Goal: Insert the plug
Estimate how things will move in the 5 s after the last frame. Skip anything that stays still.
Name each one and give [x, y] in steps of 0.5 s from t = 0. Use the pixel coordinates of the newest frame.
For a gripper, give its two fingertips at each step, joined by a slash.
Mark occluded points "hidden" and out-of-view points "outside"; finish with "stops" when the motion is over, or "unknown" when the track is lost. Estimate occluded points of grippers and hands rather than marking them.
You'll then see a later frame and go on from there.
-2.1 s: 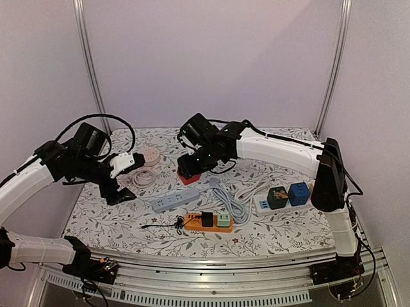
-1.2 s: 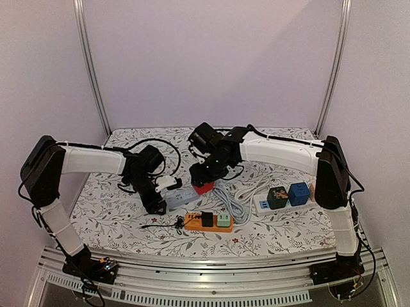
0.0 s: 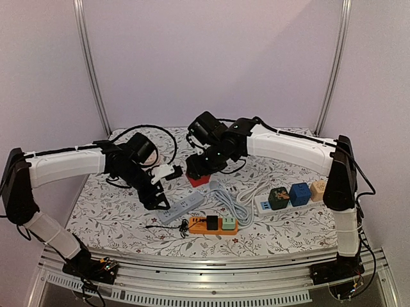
red cube adapter: [198, 177] [182, 194] [184, 198] [185, 200] [185, 200] [184, 201] [184, 203] [184, 203] [184, 202] [183, 199] [183, 199]
robot's left gripper: [162, 192]/[169, 209] [143, 171]/[154, 186] [142, 173]/[153, 188] [142, 174]/[153, 189] [143, 176]/[154, 191] [145, 178]/[155, 192] [139, 185]/[148, 198] [132, 177]/[143, 190] [130, 165]/[141, 180] [130, 165]/[140, 171] [127, 175]/[133, 178]
robot's right gripper: [190, 175]/[204, 170] [174, 192]/[187, 185] [176, 197]/[188, 189] [176, 199]/[189, 192] [176, 200]/[189, 192] [177, 204]/[190, 195] [178, 205]/[190, 197] [176, 203]/[190, 195] [173, 205]/[193, 191] [177, 172]/[199, 156] [193, 174]/[215, 159]

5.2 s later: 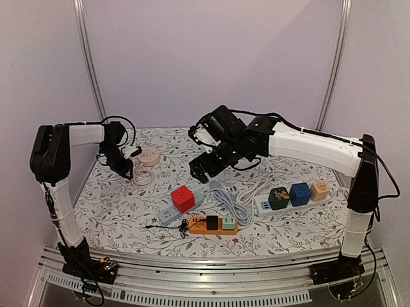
pink round socket with cord and plug: [146, 166] [143, 174] [144, 190] [144, 190] [145, 190] [146, 189] [145, 202] [143, 215] [160, 216] [164, 216] [162, 213]
robot's left gripper: [125, 175]/[131, 178] [123, 186]/[125, 187] [122, 205]/[127, 213] [128, 195]/[132, 200] [127, 201]/[131, 206] [128, 199]/[129, 200] [120, 156]/[120, 157] [121, 172]/[121, 173] [149, 185]/[148, 186] [149, 184]/[149, 185] [147, 182]/[147, 183]
robot's right gripper: [193, 174]/[215, 159] [193, 174]/[215, 159] [191, 175]/[213, 161] [192, 179]/[214, 166] [193, 181]/[215, 168] [193, 181]/[215, 167] [190, 167]/[211, 153] [191, 112]/[210, 105] [148, 139]/[171, 135] [133, 165]/[153, 161] [157, 190]/[170, 183]

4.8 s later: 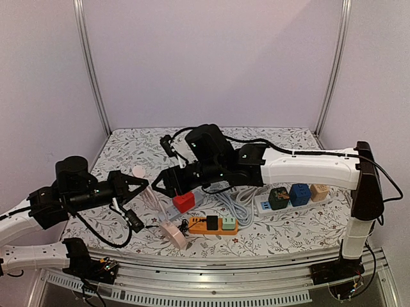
pink round socket with cord and plug: [163, 215] [160, 210] [160, 210] [160, 210] [161, 207] [161, 204] [160, 204] [158, 207] [156, 209] stops
robot's left gripper: [147, 183]/[147, 184] [145, 178]/[145, 179] [145, 177]/[145, 178] [146, 170]/[141, 179] [125, 140]/[125, 177] [133, 158]/[138, 191] [140, 155]/[144, 174] [142, 160]/[143, 166] [142, 169]/[143, 175] [143, 171]/[144, 178] [143, 172]/[144, 179]
robot's right gripper: [152, 187]/[167, 182] [145, 187]/[157, 177] [145, 190]/[151, 185] [148, 187]/[148, 187] [159, 184]/[159, 184] [156, 182]/[157, 182] [154, 182]/[154, 182] [154, 182]/[154, 182] [147, 189]/[157, 166] [134, 157]/[145, 151] [136, 171]/[140, 167]

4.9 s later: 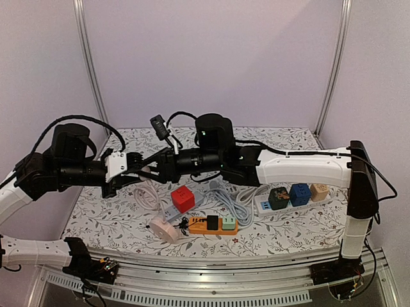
red cube adapter: [183, 199] [183, 199] [183, 199] [183, 199] [183, 199] [183, 199] [183, 199] [183, 199] [183, 199] [164, 184] [155, 178]
grey-blue power strip: [181, 208] [181, 208] [181, 208] [181, 208] [181, 208] [181, 208] [181, 208] [181, 208] [182, 206] [161, 192] [154, 187]
pink round socket with cord and plug: [156, 210] [156, 210] [156, 210] [157, 210] [160, 212] [183, 211] [226, 202] [266, 192] [266, 186] [266, 193] [263, 191]
robot's left gripper: [144, 172]/[144, 179] [143, 171]/[144, 178] [143, 171]/[144, 178] [143, 171]/[144, 178] [142, 161]/[145, 186] [127, 154]/[136, 183] [137, 190]/[143, 213] [159, 207]/[169, 223] [167, 210]/[173, 217] [149, 194]/[156, 200] [140, 178]/[156, 192]
robot's right gripper: [135, 171]/[140, 167] [140, 181]/[145, 176] [140, 181]/[145, 176] [140, 178]/[145, 173] [142, 178]/[146, 175] [159, 185]/[163, 181] [230, 139]/[235, 136] [265, 142]/[271, 140] [261, 147]/[268, 144] [261, 148]/[268, 144] [259, 151]/[266, 148]

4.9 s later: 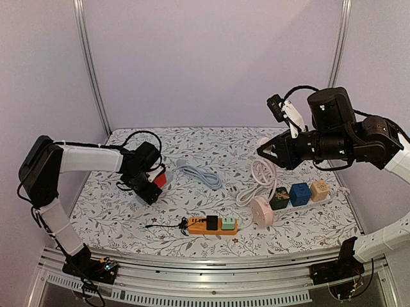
red cube adapter: [156, 178] [154, 178] hidden hidden [154, 178] [154, 178] [154, 178] [154, 178] [158, 180] [166, 185] [173, 190]
grey-blue power strip: [154, 187] [154, 187] [154, 187] [154, 187] [154, 187] [154, 187] [154, 187] [154, 187] [157, 190] [164, 195] [171, 201]
orange power strip with adapters: [213, 225] [213, 225] [213, 225] [213, 213] [213, 197] [217, 173] [218, 167] [217, 166] [218, 167] [219, 169] [221, 172]
pink round socket with cord and plug: [263, 189] [265, 196] [268, 196] [266, 196] [263, 195] [257, 194] [251, 195] [246, 196] stops
robot's left gripper: [139, 187]/[155, 200] [175, 176]/[180, 200] [201, 212]/[195, 237] [200, 218]/[198, 231] [198, 196]/[200, 207] [201, 168]/[205, 178] [201, 156]/[210, 175] [143, 167]/[152, 189] [135, 191]/[145, 206] [139, 196]/[145, 203] [149, 204]/[154, 211]
robot's right gripper: [260, 150]/[266, 146] [260, 151]/[267, 148] [265, 152]/[271, 149] [264, 151]/[270, 147] [259, 153]/[266, 149] [250, 152]/[256, 149] [248, 153]/[255, 150] [233, 157]/[239, 153] stops

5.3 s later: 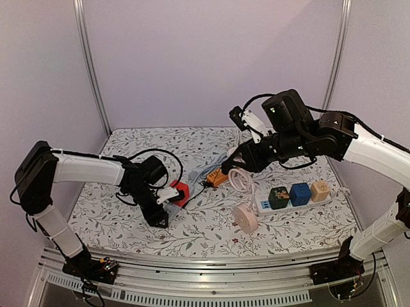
pink round socket with cord and plug: [243, 199] [236, 203] [228, 206] [223, 212] stops
robot's left gripper: [160, 214]/[166, 227] [165, 222]/[170, 236] [148, 196]/[154, 212] [139, 191]/[148, 204] stops
robot's right gripper: [231, 159]/[237, 155] [223, 162]/[230, 158] [194, 177]/[198, 172] [170, 209]/[173, 202] [178, 217]/[181, 211] [174, 216]/[177, 210] [172, 214]/[175, 208] [170, 215]/[173, 210] [168, 222]/[170, 216] [169, 219]/[171, 213] [172, 213]/[175, 207]

